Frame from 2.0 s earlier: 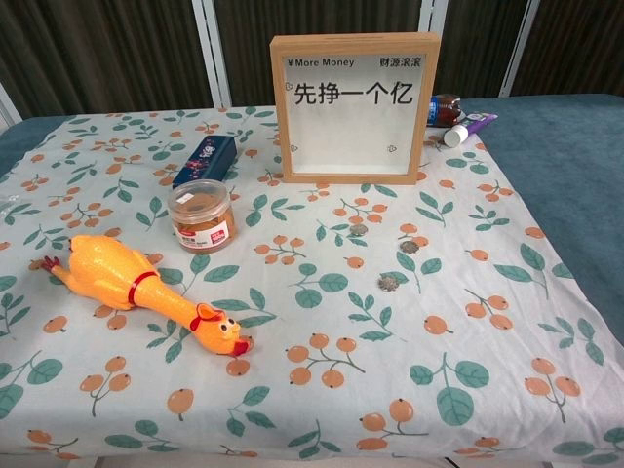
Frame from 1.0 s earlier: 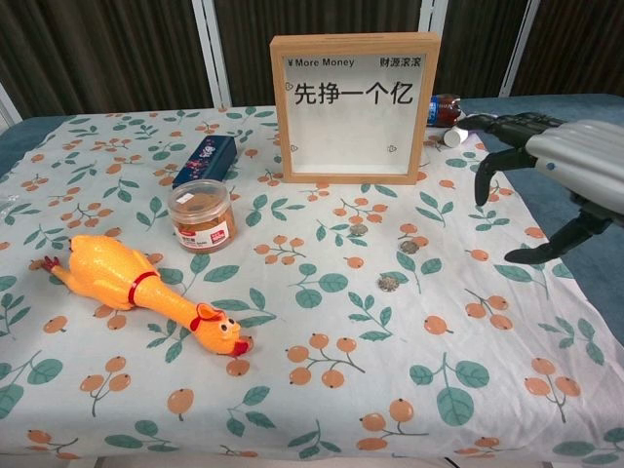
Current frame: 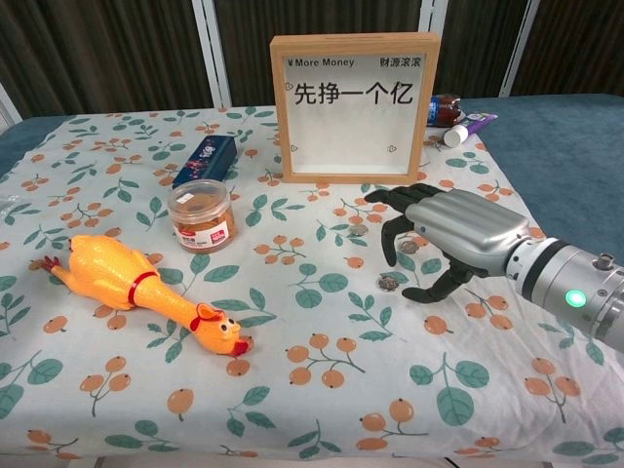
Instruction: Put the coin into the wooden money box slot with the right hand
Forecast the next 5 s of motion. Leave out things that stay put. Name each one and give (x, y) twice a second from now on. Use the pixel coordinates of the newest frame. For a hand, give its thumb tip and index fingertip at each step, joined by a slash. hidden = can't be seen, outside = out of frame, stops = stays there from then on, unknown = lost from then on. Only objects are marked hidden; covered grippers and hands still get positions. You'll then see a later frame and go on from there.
silver coin: (388, 283) (388, 283) (388, 283) (388, 283) (388, 283) (386, 281) (384, 281) (381, 280) (382, 274) (391, 200) (402, 104)
robot hand: (404, 292)/(392, 264) (398, 295)/(388, 276) (397, 292)/(386, 277) (398, 292)/(387, 277) (396, 291)/(384, 278) (390, 290)/(379, 279) (383, 289)/(377, 279) (376, 286)/(375, 278) (374, 277)/(376, 271) (382, 203)/(386, 196) (393, 107)/(397, 99)

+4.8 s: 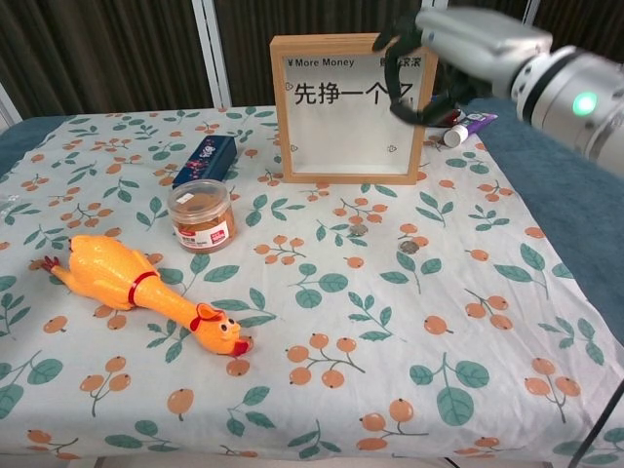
silver coin: (402, 104) hidden hidden (378, 4) (370, 22) (367, 59) (358, 132) (350, 168) stops
robot hand: (393, 107)/(397, 99) outside outside (372, 9)/(377, 1) (364, 25)/(369, 17) (364, 33)/(369, 23) (363, 21)/(368, 9) (401, 39)/(398, 0) (454, 141)/(440, 95) (442, 244)/(430, 219) (431, 248)/(420, 228)

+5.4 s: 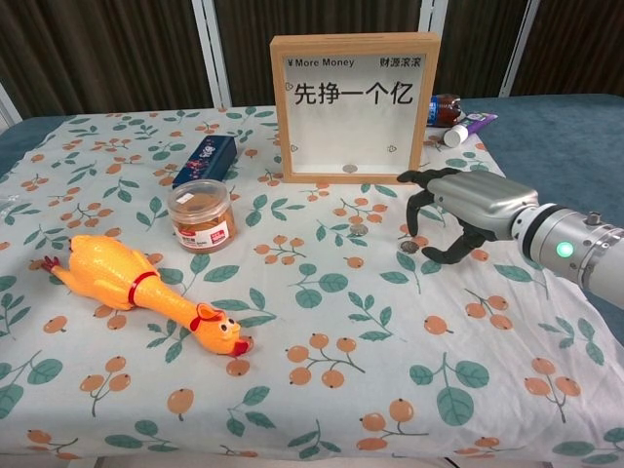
silver coin: (409, 247) (409, 247) (409, 247) (409, 247) (409, 247) (409, 247) (408, 247) (407, 247) (403, 247) (397, 245) (386, 207)
robot hand: (423, 251)/(413, 235) (416, 255)/(406, 241) (415, 255)/(407, 243) (413, 254)/(408, 244) (414, 253)/(409, 243) (416, 253)/(409, 242) (413, 254)/(406, 243) (410, 253)/(403, 243) (405, 252)/(401, 243) (398, 246)/(398, 241) (388, 208)/(389, 202)

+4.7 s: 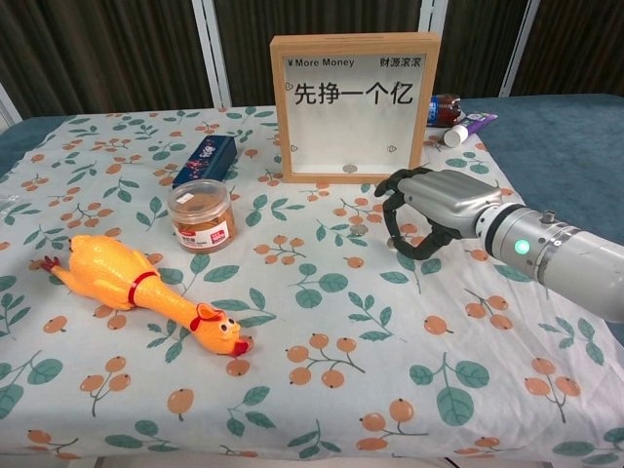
silver coin: (394, 243) (379, 175) hidden hidden (378, 20) (373, 29) (370, 139) (370, 168) stops
robot hand: (395, 243)/(397, 238) (381, 177)/(382, 171) outside outside (378, 23)/(383, 14) (373, 31)/(380, 23) (374, 30)/(379, 18) (355, 14)/(361, 3) (423, 138)/(403, 101) (406, 212)/(391, 184) (376, 227)/(369, 210)

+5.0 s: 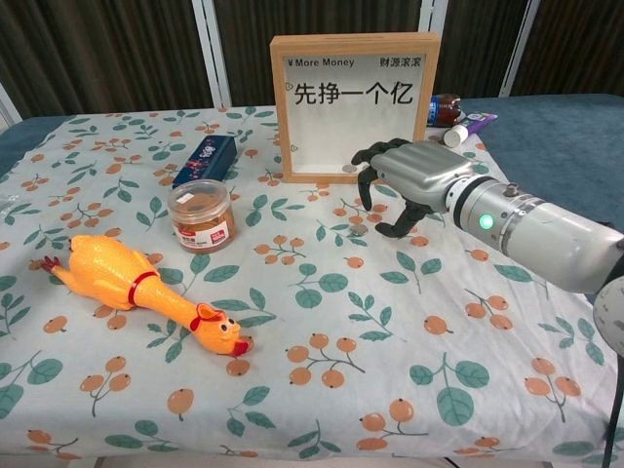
silver coin: (358, 230) (358, 230) (358, 230) (358, 230) (358, 230) (358, 230) (356, 232) (354, 226) (345, 199) (339, 9) hidden
robot hand: (376, 227)/(369, 210) (367, 240)/(359, 223) (369, 238)/(362, 224) (367, 237)/(360, 225) (364, 237)/(357, 226) (360, 235)/(355, 229) (356, 236)/(354, 229) (352, 228)/(354, 222) (343, 201)/(345, 194) (337, 14)/(340, 4) outside

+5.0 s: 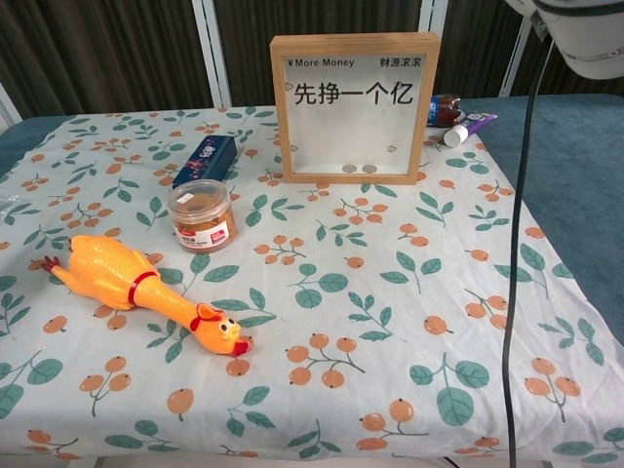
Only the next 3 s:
silver coin: hidden (373, 14) (371, 28) (371, 38) (363, 146) (362, 168) (362, 168)
robot hand: outside (371, 20)/(376, 10) (369, 31)/(375, 22) (369, 34)/(371, 21) (364, 15)/(367, 4) outside outside

